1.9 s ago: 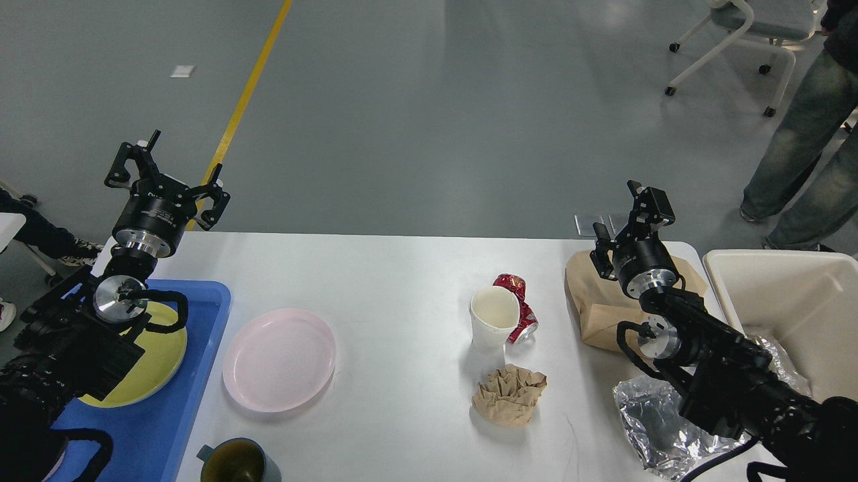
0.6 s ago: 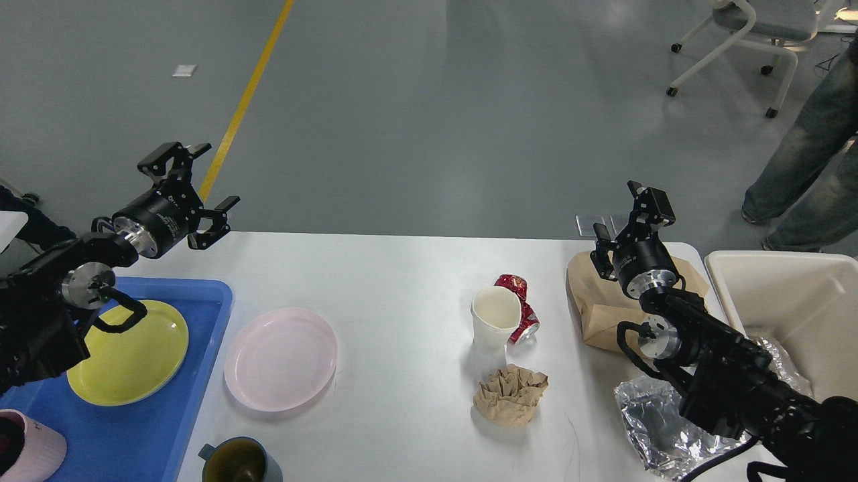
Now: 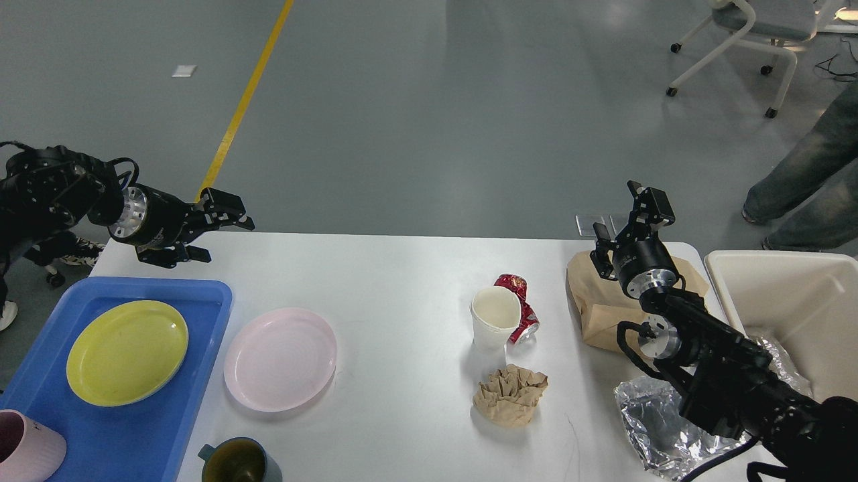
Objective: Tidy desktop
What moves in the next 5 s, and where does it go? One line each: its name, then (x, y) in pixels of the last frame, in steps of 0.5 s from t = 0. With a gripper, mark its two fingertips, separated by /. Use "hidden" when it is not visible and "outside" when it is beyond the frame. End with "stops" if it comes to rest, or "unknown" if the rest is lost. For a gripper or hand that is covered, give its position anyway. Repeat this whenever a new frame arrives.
dark teal mug: (240, 467) (240, 467) (240, 467) (240, 467) (240, 467) (240, 467) (241, 467) (249, 464) (208, 388) (118, 413) (102, 432)
robot's left gripper: (248, 220)/(209, 249) (253, 264)/(196, 271) (238, 350)/(175, 352) (239, 423)/(173, 424) (233, 469)/(167, 472) (240, 473)/(179, 475) outside (220, 481)/(220, 481) (197, 379)/(197, 379) (80, 428)/(80, 428) (69, 445)/(69, 445)

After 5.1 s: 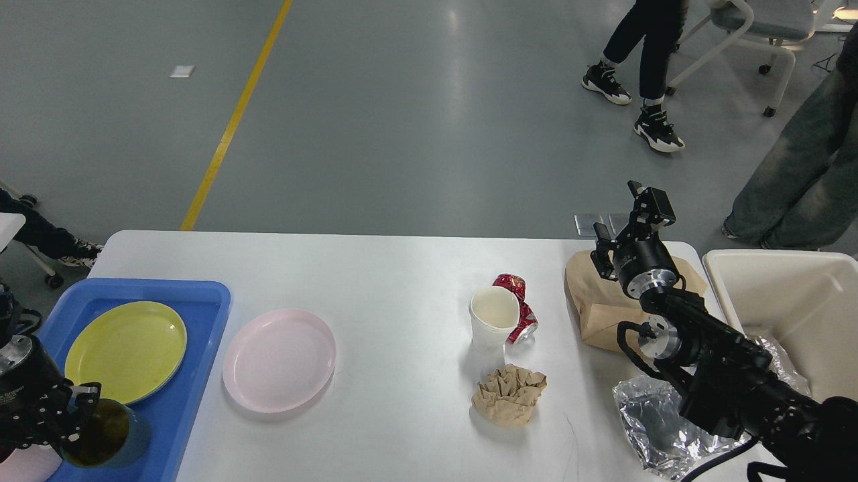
pink plate: (280, 360) (280, 360) (280, 360) (280, 360) (280, 360) (280, 360) (280, 360) (280, 360) (279, 365) (283, 396) (260, 361)
robot's left gripper: (71, 449)/(71, 449) (87, 457)/(71, 462) (119, 436)/(58, 454) (116, 316)/(47, 326) (206, 333)/(141, 331) (277, 361)/(224, 362) (261, 375)/(209, 389) (259, 390)/(219, 403) (256, 404)/(238, 410) (230, 421)/(230, 421) (212, 386)/(212, 386)

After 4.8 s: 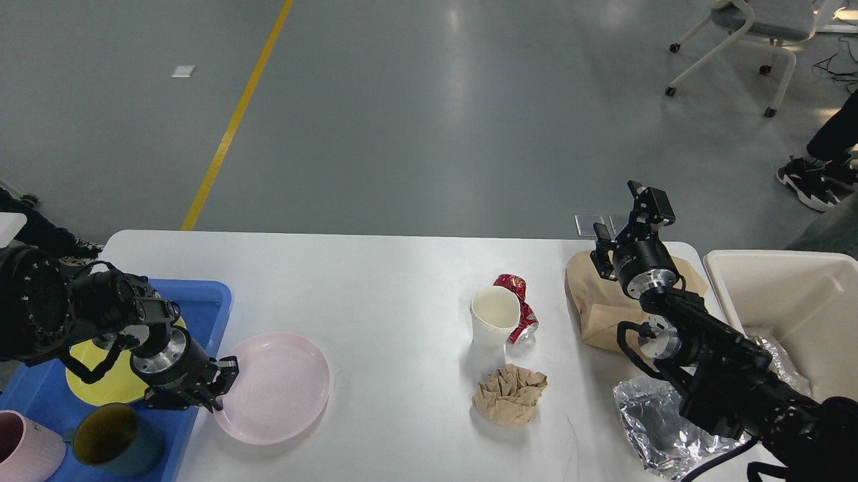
pink plate: (271, 388) (240, 314) (174, 287) (119, 312) (107, 332) (117, 344) (125, 350) stops
robot's left gripper: (214, 403)/(214, 403) (215, 333)/(215, 333) (95, 304)/(95, 304) (45, 348)/(45, 348) (39, 367)/(39, 367) (50, 365)/(34, 376) (53, 308)/outside (105, 245)/(73, 291) (135, 177)/(154, 228) (89, 127)/(143, 165) (105, 106)/(159, 144)

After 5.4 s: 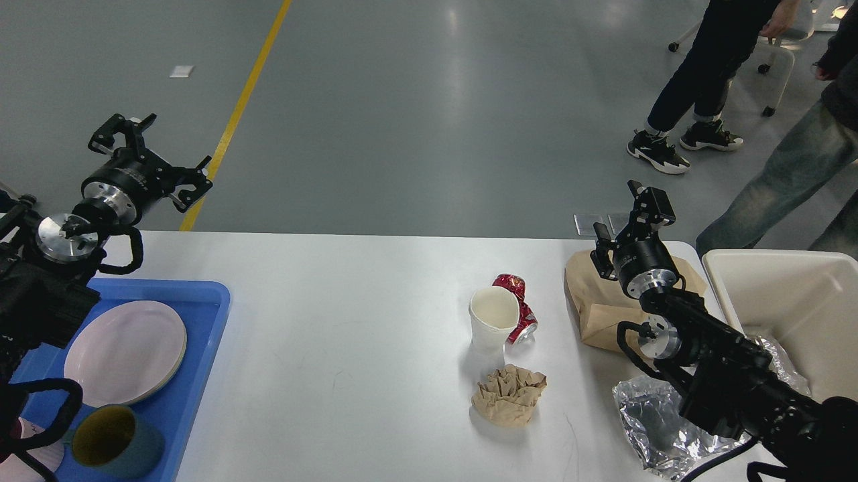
robot's left gripper: (157, 122)/(206, 159) (214, 137)/(260, 171) (236, 180)/(283, 207) (216, 185)/(268, 208) stops
robot's right gripper: (630, 178)/(600, 217) (630, 178)/(600, 217) (630, 178)/(600, 217) (630, 178)/(600, 217) (630, 178)/(600, 217) (630, 178)/(600, 217) (630, 178)/(600, 217) (652, 144)/(619, 185) (661, 131)/(627, 172) (672, 137)/(637, 177) (668, 141)/(635, 182)

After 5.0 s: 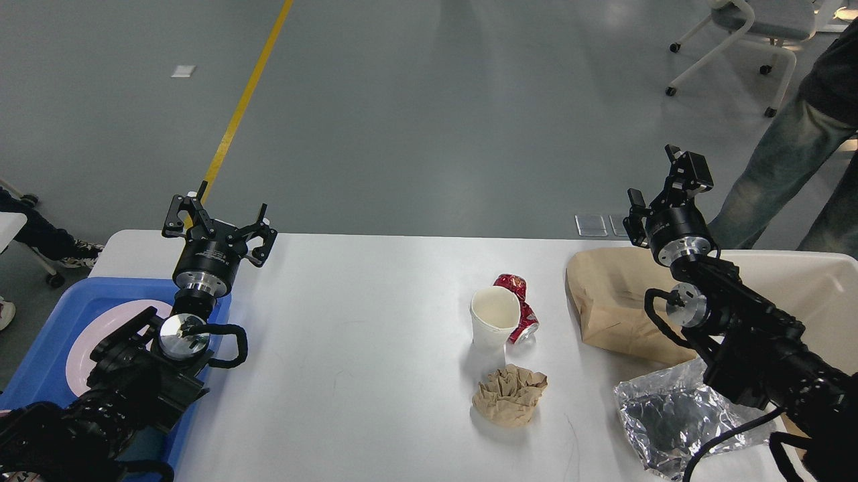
white paper cup: (493, 319) (493, 319) (493, 319) (493, 319) (493, 319) (493, 319) (493, 319) (500, 312) (532, 241) (636, 161) (769, 286)
robot's right gripper: (668, 141)/(635, 182) (653, 92)/(622, 137) (517, 181)/(553, 195) (525, 261)/(575, 262) (514, 278)/(562, 276) (518, 304)/(566, 306) (516, 321)/(533, 321) (519, 319)/(519, 319) (535, 265)/(535, 265) (698, 118)/(698, 118) outside

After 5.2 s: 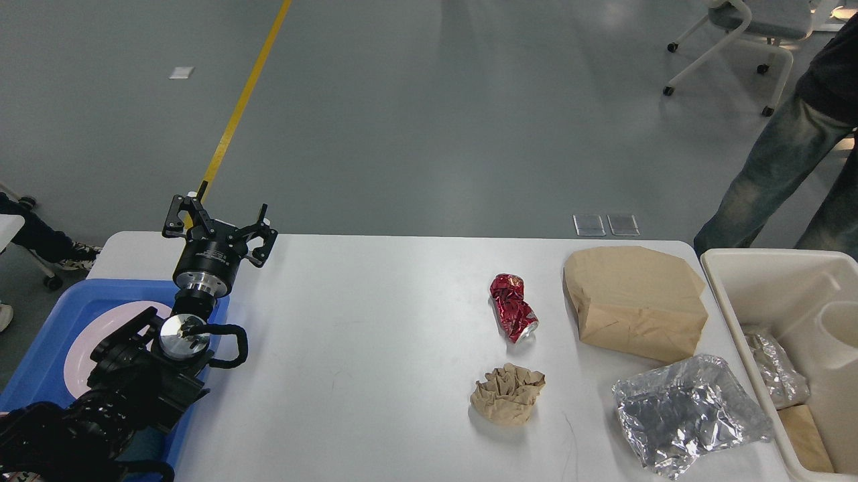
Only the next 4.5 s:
crushed red can: (515, 308) (515, 308) (515, 308) (515, 308) (515, 308) (515, 308) (517, 308) (505, 314) (560, 209) (567, 233)
robot's right gripper: outside (769, 237)/(826, 258) (591, 201)/(649, 192) (548, 263)/(607, 256) (501, 294)/(548, 288) (508, 311)/(555, 305) (524, 319)/(545, 317) (522, 325)/(528, 325) (579, 230)/(582, 230) (641, 182)/(641, 182)

